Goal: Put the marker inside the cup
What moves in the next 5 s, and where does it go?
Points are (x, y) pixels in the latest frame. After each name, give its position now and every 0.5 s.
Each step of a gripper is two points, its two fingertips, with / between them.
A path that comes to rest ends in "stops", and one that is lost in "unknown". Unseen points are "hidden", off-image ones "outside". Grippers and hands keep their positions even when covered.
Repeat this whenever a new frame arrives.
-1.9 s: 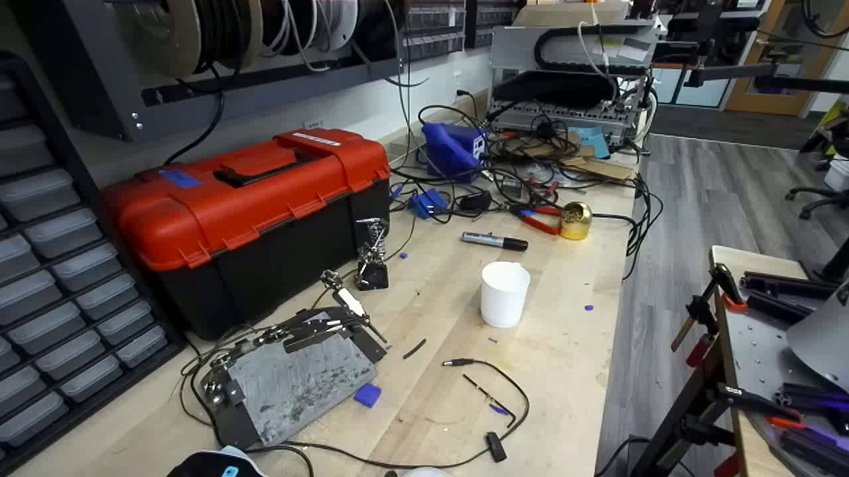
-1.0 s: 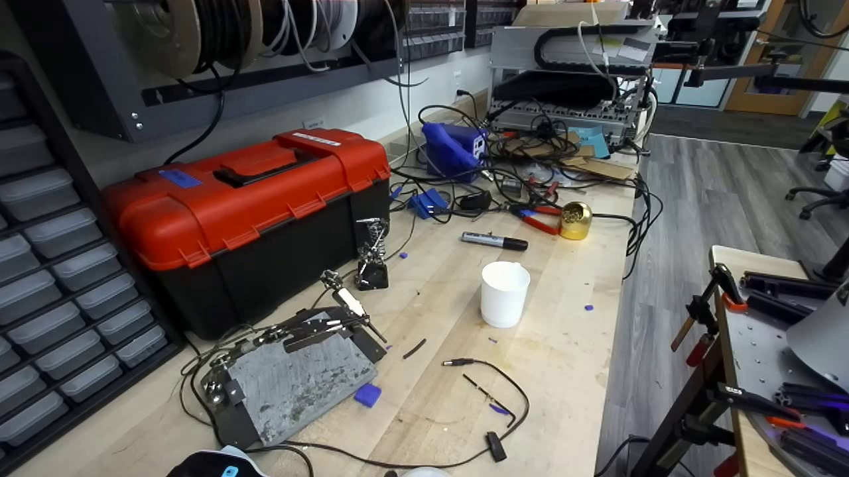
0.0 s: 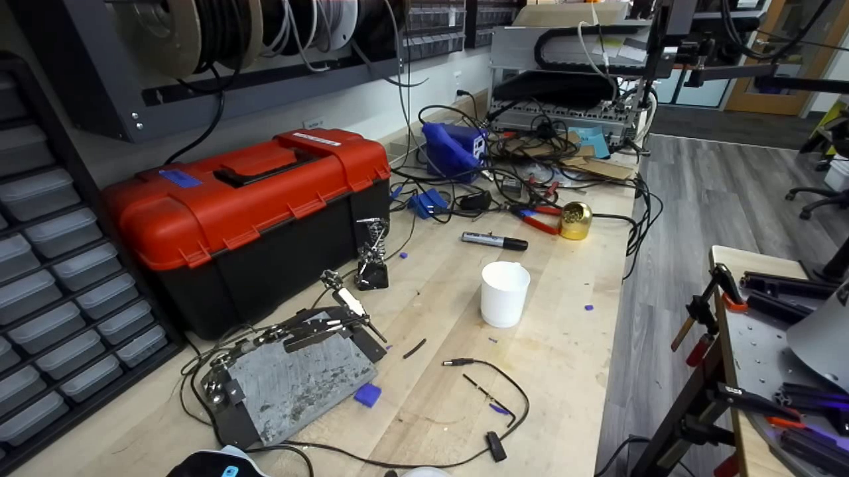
gripper: (649, 80)/(660, 79) (604, 101)/(612, 107) (553, 123)/(558, 136) (546, 128)/(551, 143) (541, 144)/(540, 165) (532, 174)/(527, 196) (525, 193)/(518, 215) (522, 212)/(513, 233) (513, 225)/(506, 246) (510, 231)/(504, 252) (509, 236)/(504, 253)

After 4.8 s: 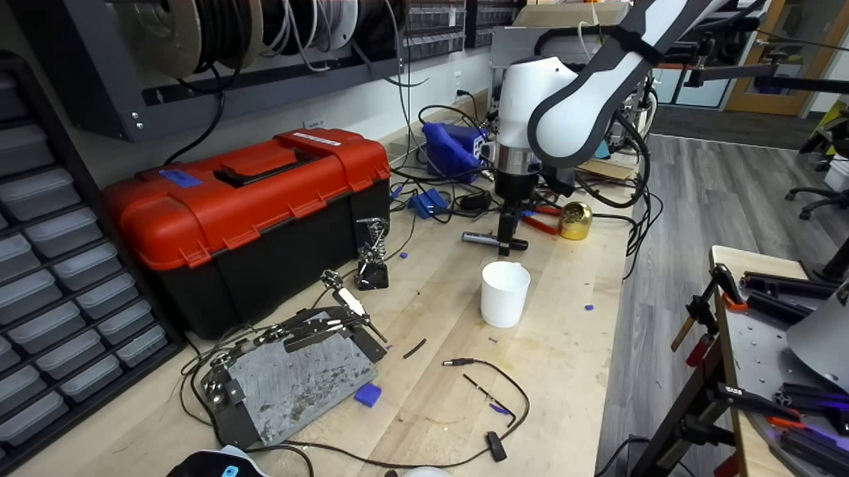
gray marker with black cap: (495, 241) (495, 241) (493, 240) (491, 236) (494, 231) (496, 218) (512, 204) (529, 189) (538, 193) (535, 206) (532, 214)
gripper: (509, 233)/(504, 253) (508, 241)/(505, 251) (507, 243)/(505, 249) (502, 237)/(500, 244) (506, 231)/(504, 238) (508, 219)/(509, 225) (523, 197)/(527, 203) (543, 180)/(551, 184) (548, 182)/(559, 184) (543, 196)/(555, 198) (537, 198)/(549, 201)

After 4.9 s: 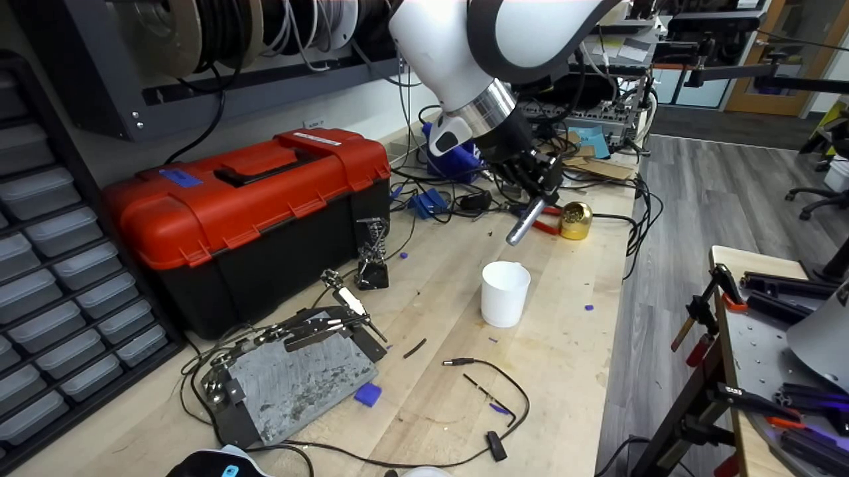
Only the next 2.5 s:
gray marker with black cap: (532, 213) (530, 221) (528, 229) (525, 239) (519, 251) (512, 264)
gripper: (538, 199)/(551, 201) (528, 200)/(542, 202) (532, 209)/(546, 210) (525, 223)/(540, 224) (520, 237)/(534, 237) (510, 248)/(535, 249)

